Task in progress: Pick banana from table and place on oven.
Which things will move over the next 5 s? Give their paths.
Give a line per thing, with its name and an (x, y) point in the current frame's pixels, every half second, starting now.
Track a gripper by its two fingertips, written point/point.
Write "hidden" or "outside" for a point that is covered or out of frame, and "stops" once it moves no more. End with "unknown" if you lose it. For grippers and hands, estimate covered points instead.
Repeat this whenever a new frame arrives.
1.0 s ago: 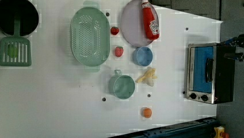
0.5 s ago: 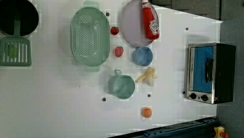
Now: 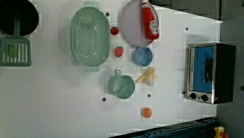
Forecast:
peeled toy banana: (148, 77) (148, 77) (148, 77) (148, 77) (148, 78) (154, 75) (188, 71) (221, 67) (226, 69) (230, 71) (233, 73)
robot gripper: outside outside outside (153, 68)/(162, 79) (141, 80)/(149, 88) (149, 78)/(153, 81) (180, 73)/(186, 78) (212, 68)/(220, 75) (218, 70)/(224, 76) (223, 73)/(227, 77) (228, 75)/(230, 78)

